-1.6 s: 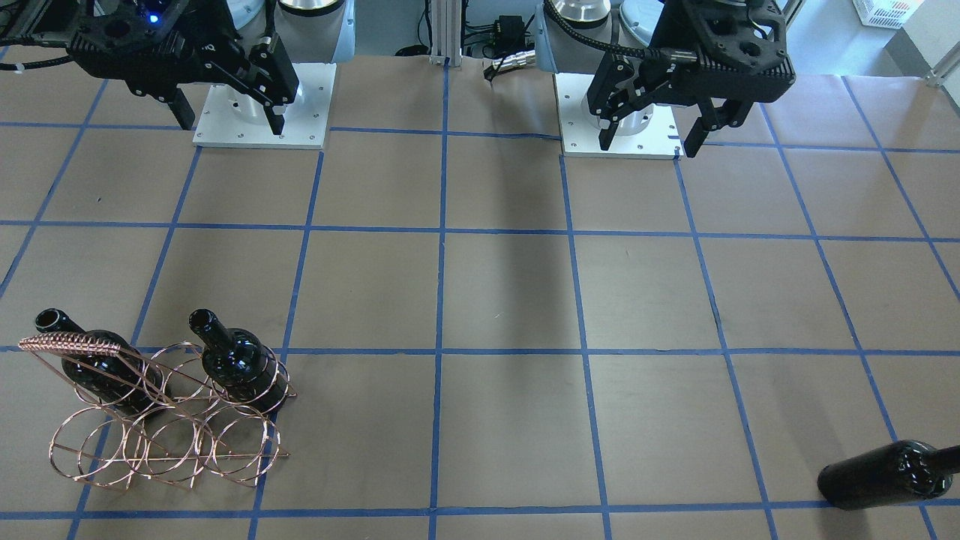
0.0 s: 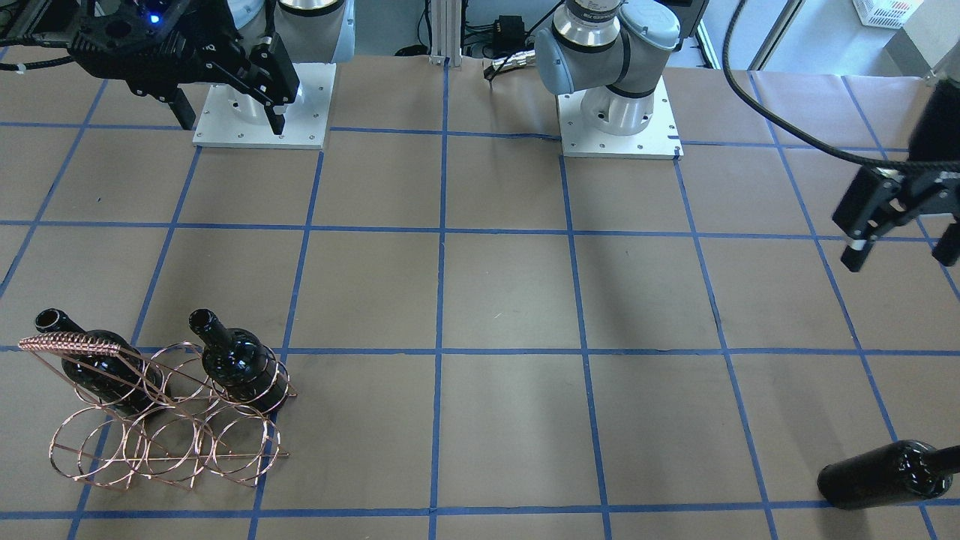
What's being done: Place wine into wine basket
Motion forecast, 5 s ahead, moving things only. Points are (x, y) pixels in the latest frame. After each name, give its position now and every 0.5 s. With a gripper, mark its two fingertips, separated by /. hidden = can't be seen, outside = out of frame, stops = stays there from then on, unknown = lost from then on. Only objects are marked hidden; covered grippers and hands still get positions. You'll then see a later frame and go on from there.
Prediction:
robot's left gripper: (934, 262)/(849, 266) outside/(953, 333) outside outside/(951, 425) outside/(946, 445) outside/(933, 454) outside/(934, 456) outside/(937, 461) outside/(940, 470) outside/(943, 474) outside/(936, 480)

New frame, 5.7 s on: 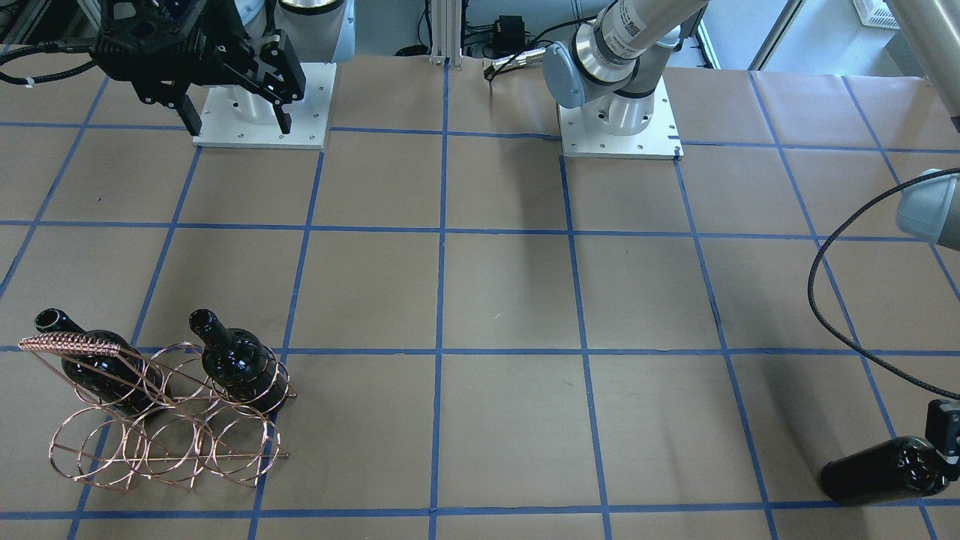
dark wine bottle: (893, 468) (836, 429) (759, 383) (635, 322) (597, 312) (570, 308) (543, 304) (538, 309) (539, 317) stops
robot's left gripper: outside/(944, 477) (941, 452)/(918, 452) (822, 379)/(800, 380) (691, 309)/(669, 309) (576, 286)/(553, 285) (560, 292)/(538, 291) (562, 296)/(540, 296) (561, 300)/(540, 300) (562, 309)/(541, 309) stops

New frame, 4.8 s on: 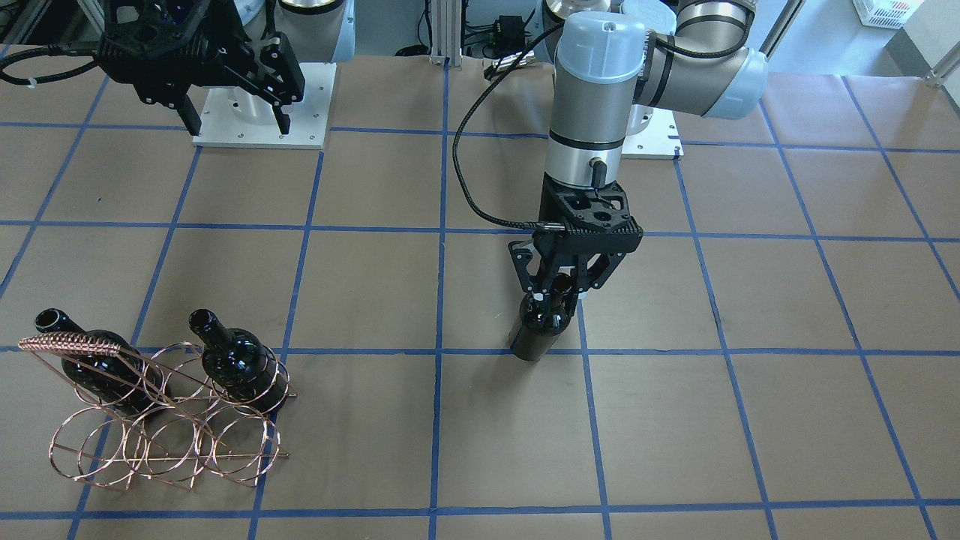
robot's left gripper: (566, 312)/(544, 312) (564, 314)/(543, 315) (564, 314)/(543, 315) (563, 314)/(542, 315) (566, 314)/(542, 316) (589, 302)/(525, 308) (610, 277)/(542, 284) (686, 244)/(611, 247) (709, 185)/(635, 181) (740, 141)/(662, 136) (769, 145)/(690, 142)
robot's right gripper: (283, 128)/(199, 127) (283, 128)/(199, 127) (283, 127)/(199, 126) (283, 127)/(199, 126) (284, 127)/(200, 126) (284, 127)/(201, 126) (285, 127)/(203, 126) (284, 131)/(200, 130) (286, 134)/(202, 134) (286, 132)/(202, 133) (310, 142)/(227, 142)

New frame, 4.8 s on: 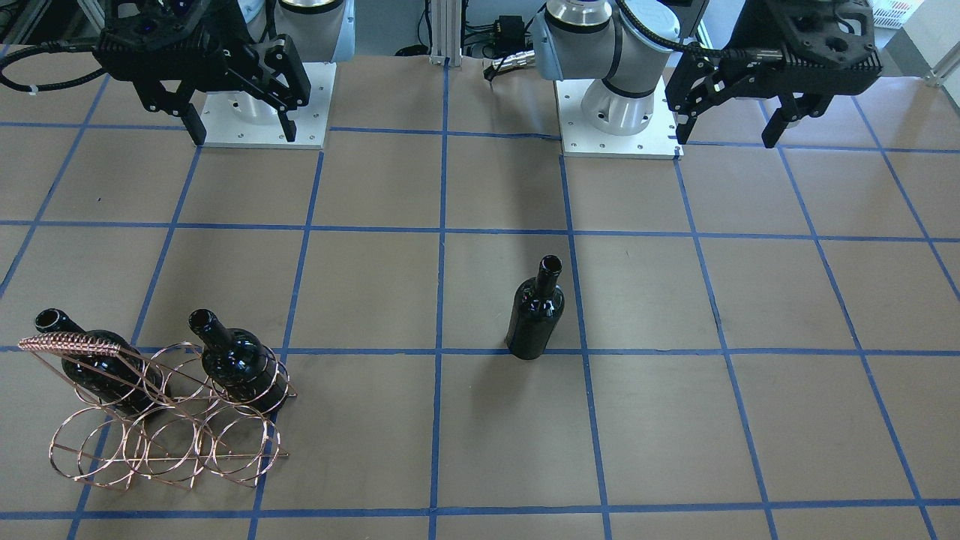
dark wine bottle: (535, 312) (535, 312) (535, 312) (535, 312) (535, 312) (532, 310) (526, 305) (519, 300) (470, 283) (347, 244) (245, 230)
robot's left gripper: (761, 144)/(682, 140) (788, 151)/(706, 149) (795, 150)/(713, 150) (802, 150)/(720, 150) (799, 151)/(718, 151) (794, 151)/(714, 151) stops
robot's right gripper: (290, 136)/(206, 136) (382, 176)/(302, 170) (513, 228)/(437, 216) (572, 253)/(503, 240) (584, 278)/(517, 267) (583, 284)/(519, 279) (566, 286)/(530, 284) (560, 285)/(536, 283) (503, 252)/(476, 250) (361, 202)/(330, 199) (210, 163)/(175, 163)

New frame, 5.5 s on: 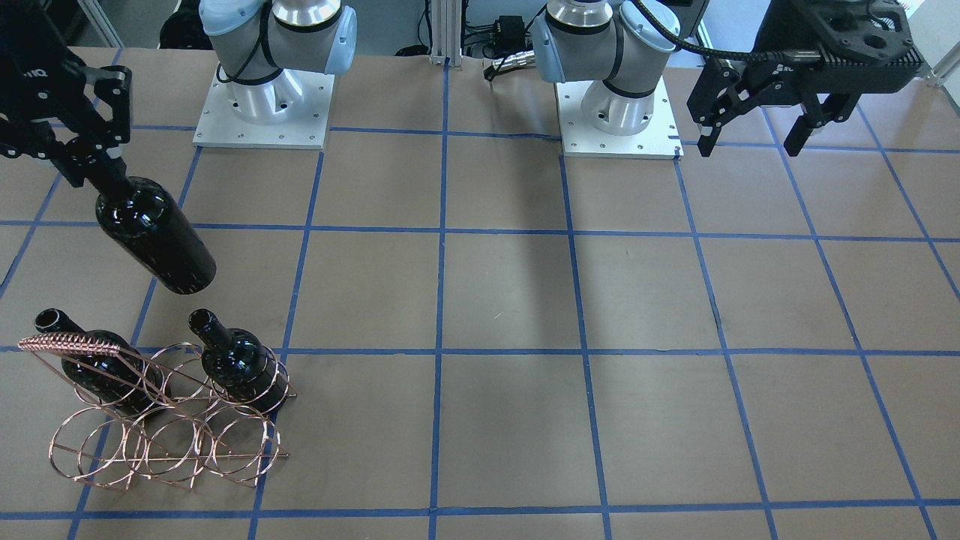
dark wine bottle: (150, 229) (141, 287) (137, 330) (144, 338) (151, 347) (158, 355) (167, 360) stops
robot's left gripper: (783, 153)/(704, 153) (732, 148)/(658, 152) (712, 154)/(634, 157) (707, 166)/(627, 165) (684, 163)/(607, 159) (686, 160)/(610, 156) (679, 166)/(606, 162) (685, 175)/(610, 172) (689, 180)/(614, 176) stops
robot's right gripper: (117, 167)/(79, 171) (91, 221)/(53, 225) (93, 290)/(56, 295) (101, 301)/(66, 307) (111, 306)/(77, 313) (127, 324)/(94, 332) (142, 337)/(111, 345) (150, 338)/(120, 346) (142, 341)/(97, 352) (140, 297)/(40, 317) (146, 187)/(44, 198)

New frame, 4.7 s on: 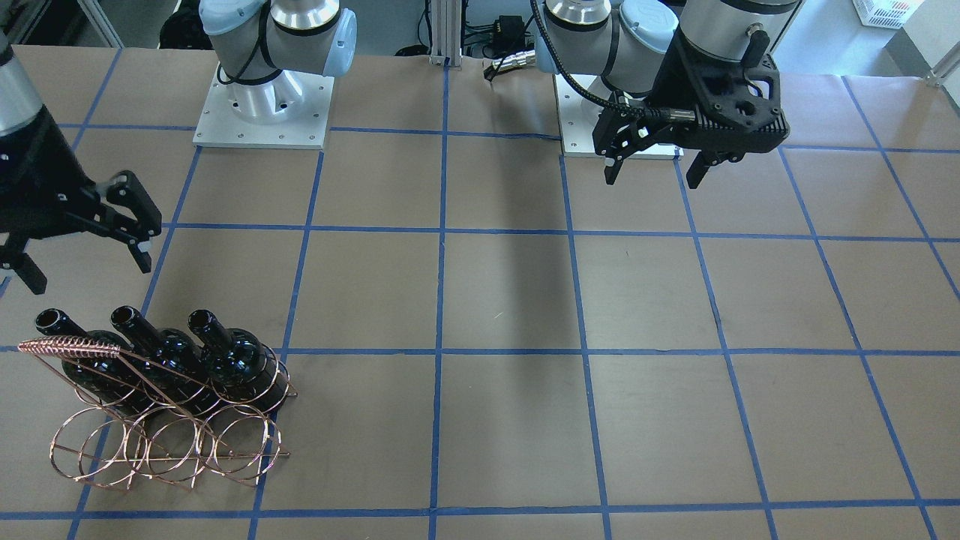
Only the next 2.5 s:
robot's right gripper: (138, 266)/(37, 284) (154, 155)/(55, 163) (188, 144)/(97, 147) (276, 165)/(191, 163) stops

